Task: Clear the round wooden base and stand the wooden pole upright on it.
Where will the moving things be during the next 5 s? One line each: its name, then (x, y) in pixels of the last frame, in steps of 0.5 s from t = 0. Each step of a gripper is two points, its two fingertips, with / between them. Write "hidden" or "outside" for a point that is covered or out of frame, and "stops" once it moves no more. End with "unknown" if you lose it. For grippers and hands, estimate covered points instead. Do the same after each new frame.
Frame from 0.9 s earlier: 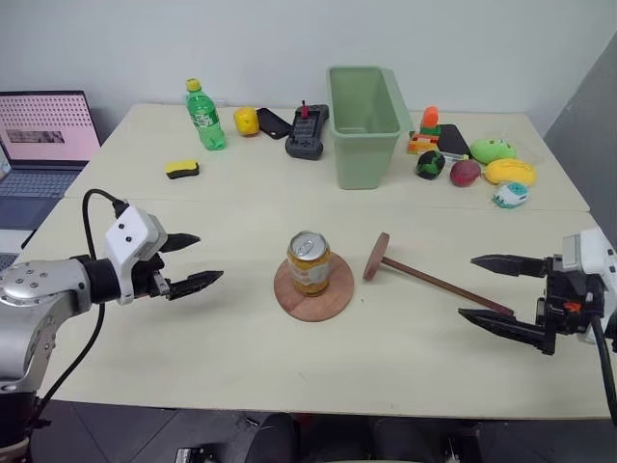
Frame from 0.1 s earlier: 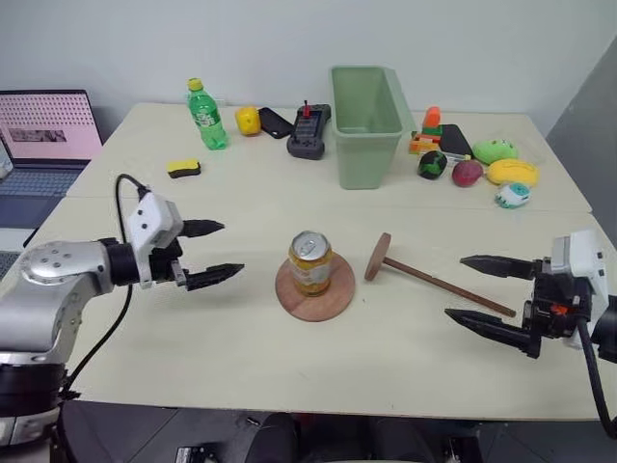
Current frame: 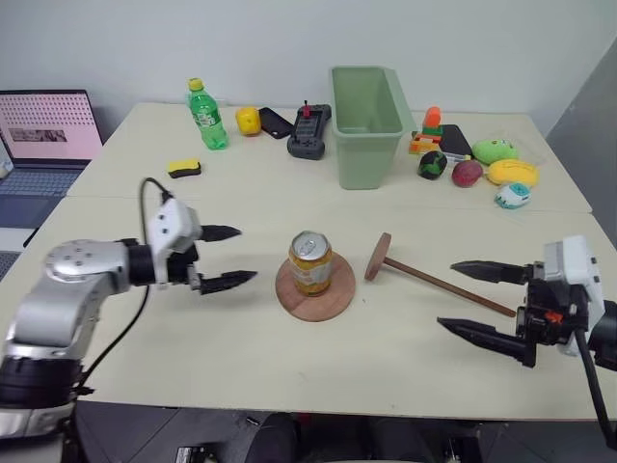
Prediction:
orange drink can: (309, 263) (310, 263) (311, 263) (308, 257) (183, 225) (133, 225) (126, 230) (134, 232) (132, 234) (124, 238) (116, 242)
left gripper: (242, 232)/(257, 273) (279, 245)/(291, 281) (316, 257)/(325, 289) (316, 251)/(327, 281) (185, 217)/(213, 234) (134, 215)/(169, 227) (135, 235)/(172, 249) (163, 274)/(201, 296) (228, 274)/(256, 308) (291, 275)/(308, 318) (354, 275)/(360, 328)
right gripper: (449, 266)/(437, 318) (434, 272)/(423, 327) (419, 279)/(409, 337) (414, 281)/(405, 339) (380, 248)/(372, 305) (345, 237)/(343, 295) (349, 234)/(345, 293) (388, 231)/(379, 284) (416, 234)/(403, 280) (422, 247)/(412, 286) (427, 260)/(420, 292)

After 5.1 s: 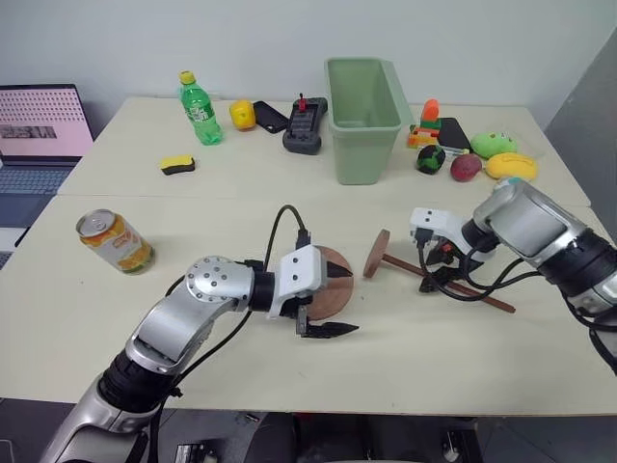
orange drink can: (116, 242) (109, 244) (103, 245) (109, 242) (107, 243) (107, 243) (107, 243) (107, 243) (110, 244) (114, 248) (109, 246)
wooden pole with round top: (424, 273) (402, 215) (368, 128) (316, 154) (305, 187) (300, 199) (297, 202) (300, 204) (294, 204) (299, 207) (301, 207)
left gripper: (354, 275)/(360, 327) (323, 260)/(332, 308) (273, 251)/(286, 294) (250, 263)/(257, 310) (253, 267)/(259, 314) (251, 265)/(257, 311) (251, 266)/(257, 313) (250, 266)/(256, 312) (249, 264)/(255, 310) (250, 266)/(256, 311) (257, 260)/(266, 306)
right gripper: (425, 260)/(419, 290) (403, 218)/(397, 236) (360, 155)/(355, 166) (297, 176)/(292, 186) (291, 202)/(286, 211) (287, 213)/(283, 223) (285, 217)/(280, 226) (287, 220)/(283, 229) (283, 218)/(280, 227) (288, 223)/(282, 233) (302, 238)/(283, 274)

